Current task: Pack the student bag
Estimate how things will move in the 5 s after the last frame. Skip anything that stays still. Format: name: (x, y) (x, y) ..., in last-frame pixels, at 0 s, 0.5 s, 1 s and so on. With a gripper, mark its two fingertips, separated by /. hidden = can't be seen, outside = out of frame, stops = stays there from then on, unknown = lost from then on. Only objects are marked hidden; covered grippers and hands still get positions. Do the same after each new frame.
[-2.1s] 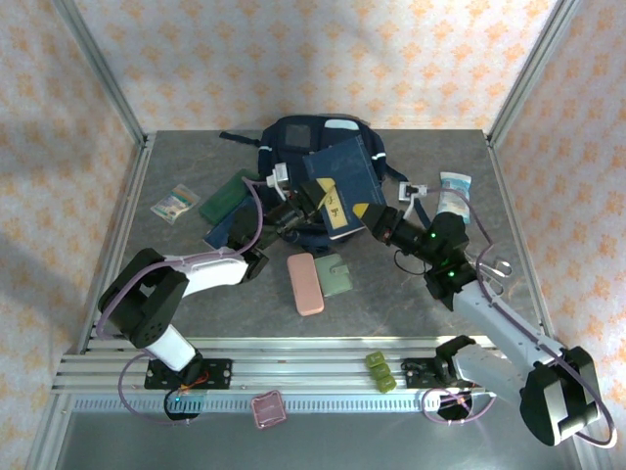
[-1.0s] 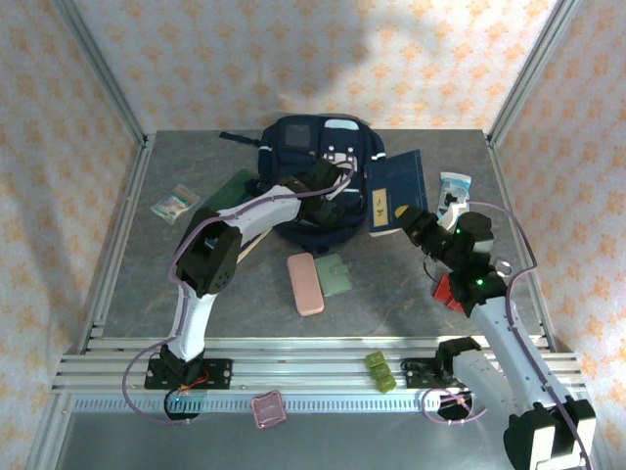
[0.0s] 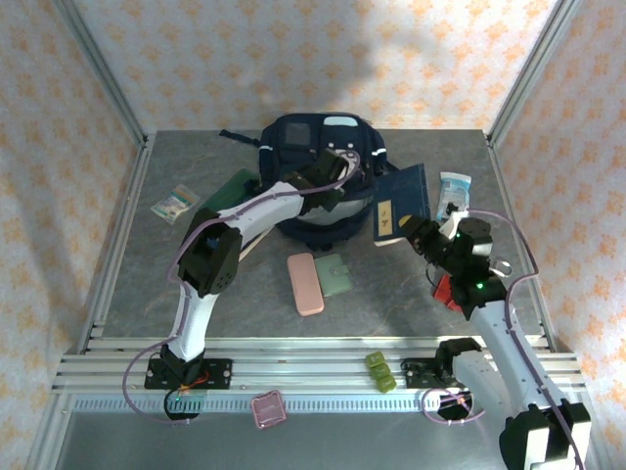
navy backpack: (323, 180) (324, 184) (326, 188) (327, 191) (327, 191) (329, 191) (336, 201) stops
blue book with yellow label: (241, 228) (241, 228) (241, 228) (241, 228) (241, 228) (241, 228) (241, 228) (241, 228) (242, 231) (246, 239) (250, 250)
light green wallet: (333, 275) (333, 275) (333, 275) (333, 275) (333, 275) (333, 277) (335, 288) stops
left gripper: (340, 198)/(337, 201) (345, 185)/(342, 188) (350, 172)/(347, 175) (354, 163)/(351, 166) (355, 167)/(352, 170) (352, 167)/(349, 171) (340, 167)/(336, 182) (287, 184)/(284, 201) (264, 222)/(256, 235) (256, 238)/(247, 250) (250, 242)/(243, 255)
right gripper: (399, 219)/(401, 224) (377, 208)/(379, 213) (356, 197)/(358, 203) (341, 190)/(343, 196) (349, 198)/(352, 206) (346, 199)/(349, 207) (365, 211)/(370, 221) (376, 223)/(382, 234) (347, 222)/(351, 234) (305, 222)/(308, 235) (267, 226)/(271, 238)

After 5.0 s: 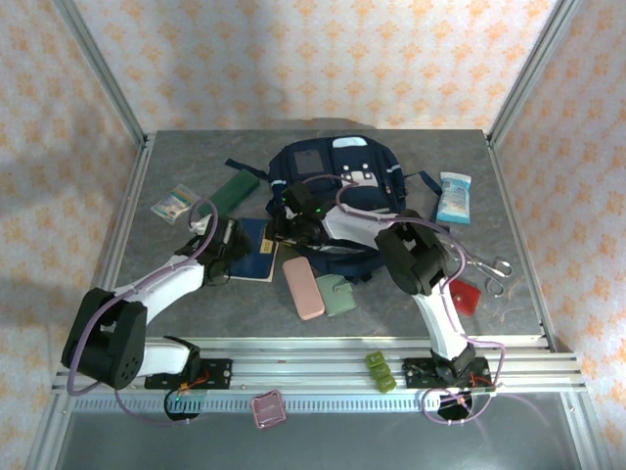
blue book with yellow label: (250, 250) (248, 250) (253, 245) (253, 239) (256, 220) (265, 190) (273, 161) (294, 165) (376, 168) (429, 193) (426, 198)
left gripper: (250, 242)/(243, 255) (248, 248)/(242, 259) (257, 246)/(252, 258) (258, 245)/(254, 256) (259, 229)/(257, 238) (267, 200)/(266, 208) (275, 171)/(276, 178) (288, 174)/(289, 183) (333, 174)/(334, 190) (381, 227)/(368, 243) (380, 230)/(373, 238)
right gripper: (267, 226)/(271, 238) (271, 226)/(272, 239) (271, 223)/(272, 235) (269, 223)/(272, 235) (272, 217)/(276, 229) (279, 204)/(284, 216) (287, 192)/(292, 204) (307, 186)/(310, 193) (379, 189)/(381, 194) (423, 211)/(424, 217) (420, 215)/(421, 221)

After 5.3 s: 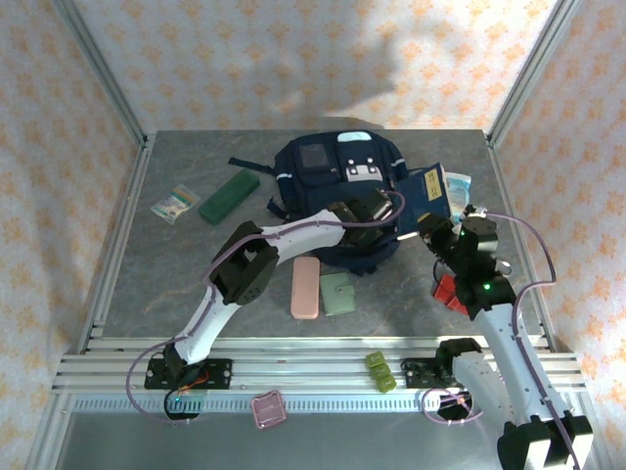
navy backpack: (340, 199) (337, 191) (335, 184) (335, 185) (335, 186) (335, 187) (335, 187) (335, 187) (336, 187) (336, 187) (330, 184)
blue book with yellow label: (424, 201) (411, 207) (399, 212) (358, 199) (338, 182) (338, 183) hidden hidden hidden hidden hidden
left gripper: (379, 231)/(377, 235) (374, 200)/(371, 204) (368, 169)/(365, 172) (367, 166)/(364, 169) (366, 167)/(363, 170) (366, 169)/(363, 172) (366, 171)/(363, 174) (356, 176)/(353, 180) (333, 184)/(330, 188) (310, 191)/(306, 196) (294, 197)/(290, 203)
right gripper: (418, 217)/(420, 223) (409, 222)/(411, 228) (400, 227)/(402, 233) (362, 208)/(364, 213) (343, 198)/(346, 204) (343, 198)/(350, 211) (347, 201)/(355, 217) (353, 210)/(367, 235) (359, 222)/(371, 241) (365, 233)/(375, 248) (371, 225)/(377, 235)

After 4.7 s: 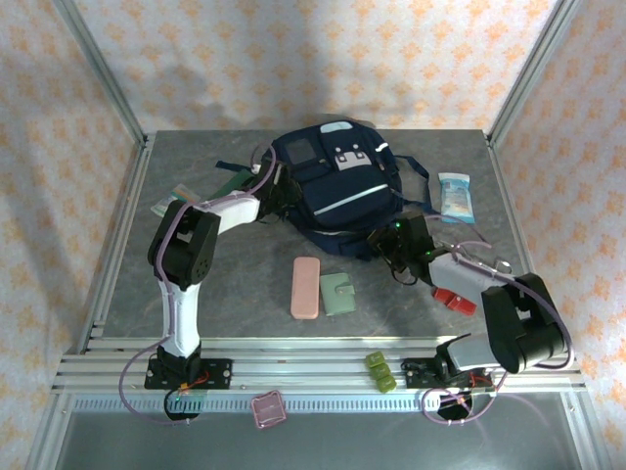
navy backpack: (336, 187) (325, 181) (319, 179) (315, 177) (320, 176) stops
dark green pencil case: (227, 197) (220, 200) (216, 202) stops
left gripper: (300, 194)/(296, 200) (290, 200)/(287, 205) (296, 206)/(293, 210) (307, 212)/(304, 216) (311, 204)/(308, 208) (312, 200)/(309, 204) stops
right gripper: (368, 238)/(377, 251) (373, 217)/(377, 225) (371, 206)/(374, 214) (367, 198)/(369, 208) (329, 224)/(332, 240) (317, 211)/(321, 230) (315, 207)/(319, 224) (318, 210)/(321, 226) (321, 212)/(325, 229) (325, 216)/(329, 233) (328, 221)/(334, 238)

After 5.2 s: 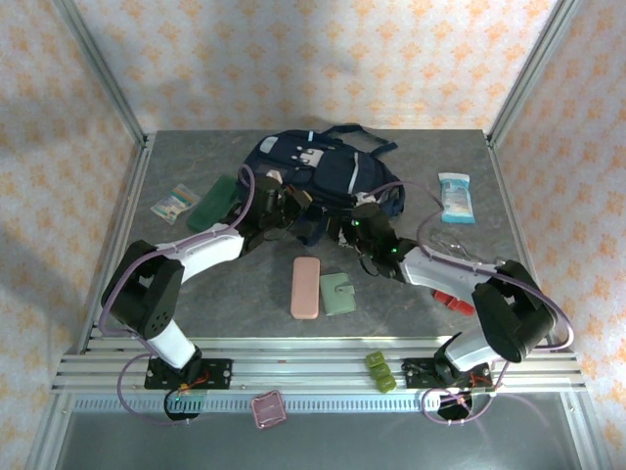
navy backpack: (323, 175) (325, 177) (326, 178) (324, 180) (324, 181) (329, 180) (333, 179) (333, 179) (332, 181) (352, 185) (355, 185)
left gripper: (311, 199)/(308, 203) (317, 194)/(314, 198) (321, 194)/(318, 198) (319, 206)/(315, 210) (315, 209)/(311, 214) (309, 194)/(301, 206) (316, 207)/(305, 221) (314, 220)/(309, 226) (310, 214)/(307, 218) (308, 183)/(302, 193) (312, 207)/(304, 221)
right gripper: (330, 222)/(335, 240) (326, 210)/(330, 228) (332, 205)/(334, 223) (354, 220)/(355, 235) (360, 235)/(359, 249) (338, 237)/(337, 252) (324, 235)/(324, 251) (327, 236)/(326, 251) (357, 237)/(356, 250) (338, 239)/(338, 253) (326, 237)/(326, 251)

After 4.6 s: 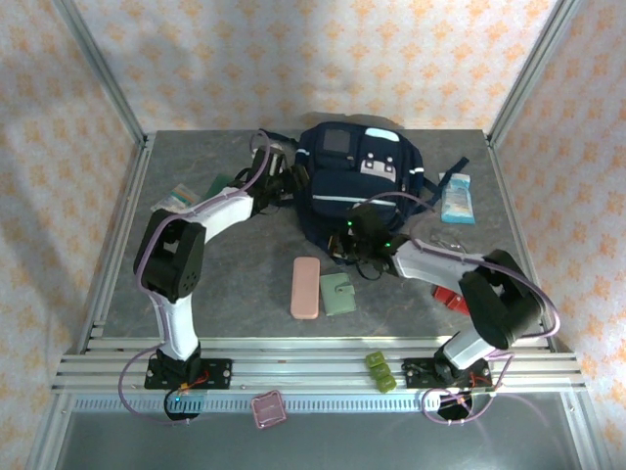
left gripper: (307, 176)/(301, 187) (313, 214)/(304, 229) (315, 220)/(311, 226) (303, 210)/(299, 213) (304, 211)/(300, 218) (310, 215)/(304, 227) (312, 220)/(306, 231) (304, 217)/(300, 221) (299, 201)/(296, 205) (282, 178)/(279, 185) (321, 202)/(314, 215)
right gripper: (332, 240)/(332, 254) (325, 236)/(325, 251) (329, 237)/(328, 251) (361, 235)/(362, 248) (351, 233)/(351, 245) (328, 230)/(328, 243) (311, 228)/(310, 242) (352, 227)/(351, 237) (356, 227)/(355, 238) (327, 235)/(328, 248) (358, 213)/(358, 227)

